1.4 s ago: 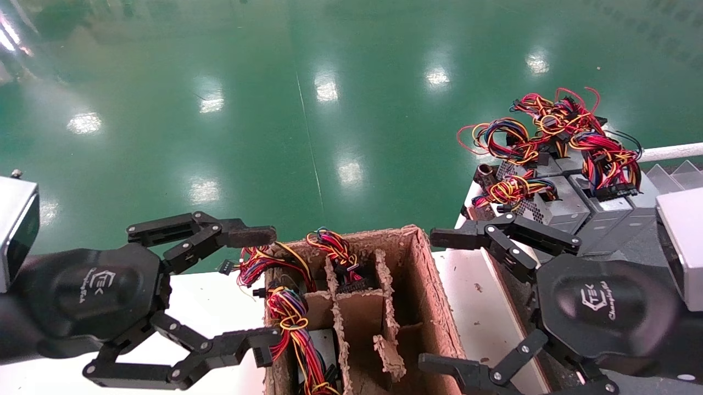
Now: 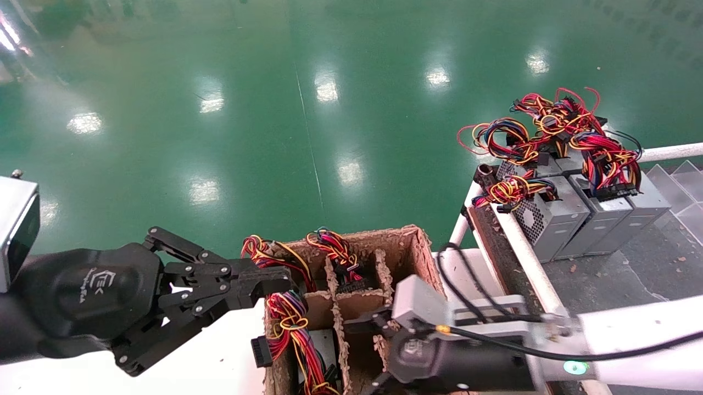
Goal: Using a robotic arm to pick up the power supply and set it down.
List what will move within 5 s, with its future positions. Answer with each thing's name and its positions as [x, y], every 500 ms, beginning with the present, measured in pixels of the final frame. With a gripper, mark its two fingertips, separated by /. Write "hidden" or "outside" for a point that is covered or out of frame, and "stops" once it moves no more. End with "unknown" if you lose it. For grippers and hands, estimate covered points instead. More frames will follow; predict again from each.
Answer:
grey power supply with coloured cables: [315, 382] [315, 382] [315, 382] [316, 383] [326, 371] [412, 269] [529, 228] [615, 244] [621, 251] [597, 245] [572, 239]
robot's left gripper: [292, 284]/[292, 277] [292, 292]/[290, 270] [287, 316]/[284, 250] [276, 342]/[272, 233] [271, 349]/[268, 229] stops
robot's right gripper: outside/[353, 338] [304, 394]/[320, 346] [297, 382]/[307, 354] [300, 365]/[303, 356] [316, 320]/[318, 315] [417, 198]/[419, 193] [602, 135]/[604, 131] [699, 162]/[702, 159] [641, 185]/[644, 182] [607, 174]/[610, 171] [604, 175]/[612, 166]

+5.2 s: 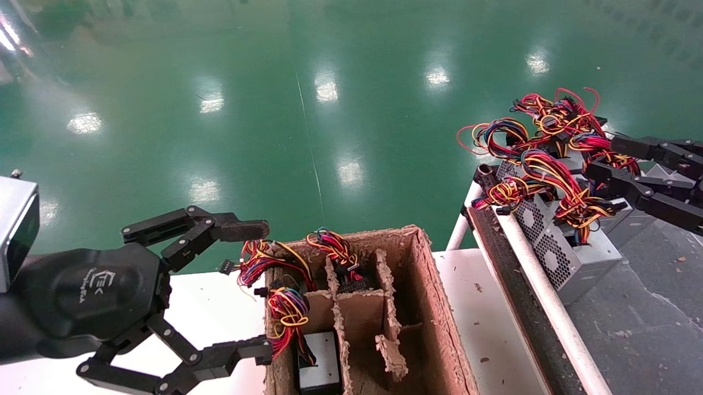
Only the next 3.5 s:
robot's right gripper: [597, 178]/[609, 164] [556, 204]/[575, 170] [516, 242]/[534, 189] [479, 292]/[489, 220] [447, 358]/[450, 263] [443, 372]/[443, 272] [444, 367]/[446, 268] [445, 365]/[447, 267]

